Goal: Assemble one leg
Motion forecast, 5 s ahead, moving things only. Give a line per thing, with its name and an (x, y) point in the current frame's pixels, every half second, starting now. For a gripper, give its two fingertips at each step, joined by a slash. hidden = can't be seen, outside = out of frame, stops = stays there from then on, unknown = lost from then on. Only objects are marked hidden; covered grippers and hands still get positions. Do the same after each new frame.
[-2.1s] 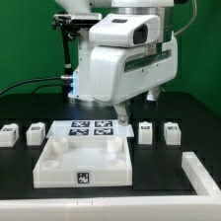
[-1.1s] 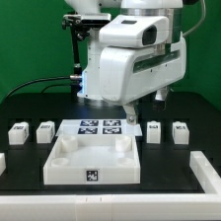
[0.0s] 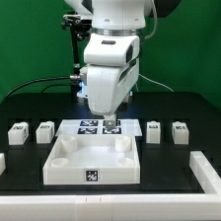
white square tabletop: (93, 160) (93, 160) (93, 160) (93, 160) (93, 162) (93, 163) (127, 172) (145, 177) (149, 178) stops
robot gripper: (110, 128)/(122, 113) (106, 132)/(108, 117) (106, 144)/(106, 129) (105, 153)/(105, 139) (105, 148)/(105, 144) (105, 149)/(105, 145) (133, 155)/(132, 151) (148, 161)/(146, 156) (152, 164)/(148, 156) (153, 168)/(147, 152) (152, 154)/(148, 138)

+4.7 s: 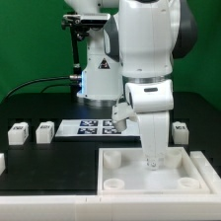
robot gripper: (153, 169)/(146, 151) (152, 145)/(149, 128) (150, 129)/(157, 115) (150, 128)/(171, 118) (155, 127)/(184, 120) (160, 126)/(196, 123) (162, 127)/(200, 125) (162, 129)/(200, 128) (162, 132)/(199, 130) (161, 134)/(198, 132) (164, 132)/(194, 130)

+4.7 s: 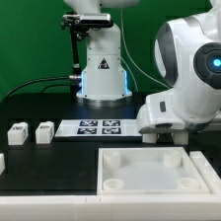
white table leg with tags: (180, 133) (181, 128) (181, 123) (180, 115) (180, 108) (177, 104) (176, 106) (182, 110) (184, 117) (184, 125) (184, 132)
robot gripper: (160, 135)/(197, 133) (166, 129)/(193, 128) (172, 124)/(189, 123) (172, 117)/(189, 114) (171, 110)/(190, 106) (167, 106)/(187, 102) (165, 108)/(186, 104) (170, 111)/(194, 107) (172, 118)/(196, 114) (172, 125)/(197, 121) (172, 133)/(197, 128)

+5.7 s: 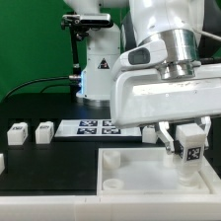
white table leg with tags: (189, 153) (188, 155) (186, 158) (185, 159) (185, 159) (185, 159) (185, 159) (185, 159) (186, 158) (188, 158) (190, 158)
robot gripper: (176, 151)/(202, 146) (175, 154)/(200, 150) (173, 158)/(199, 154) (163, 163)/(201, 157) (159, 150)/(204, 143) (159, 142)/(205, 134) (160, 136)/(205, 126) (162, 146)/(208, 133) (167, 152)/(204, 142) (176, 149)/(201, 144) (177, 148)/(203, 148)

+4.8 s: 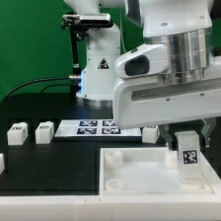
white table leg with tags: (189, 158) (193, 159) (193, 160) (192, 159) (192, 159) (193, 159) (193, 160) (194, 160) stops
robot gripper: (176, 148)/(202, 146) (180, 147)/(204, 152) (180, 146)/(202, 155) (171, 152)/(218, 152) (169, 155)/(219, 147) (173, 155)/(216, 144) (177, 153)/(211, 147) (181, 151)/(208, 149) (183, 149)/(211, 153) (185, 147)/(215, 158) (177, 149)/(219, 156)

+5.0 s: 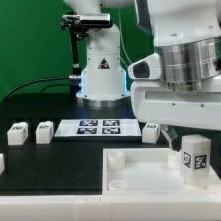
robot gripper: (177, 149)/(219, 156) (172, 153)/(219, 148) (179, 153)/(219, 146) (184, 152)/(211, 148) (183, 151)/(209, 151) (182, 149)/(206, 155) (175, 146)/(215, 160) (176, 152)/(219, 152) (179, 156)/(219, 146) (182, 157)/(217, 147) (182, 155)/(212, 152)

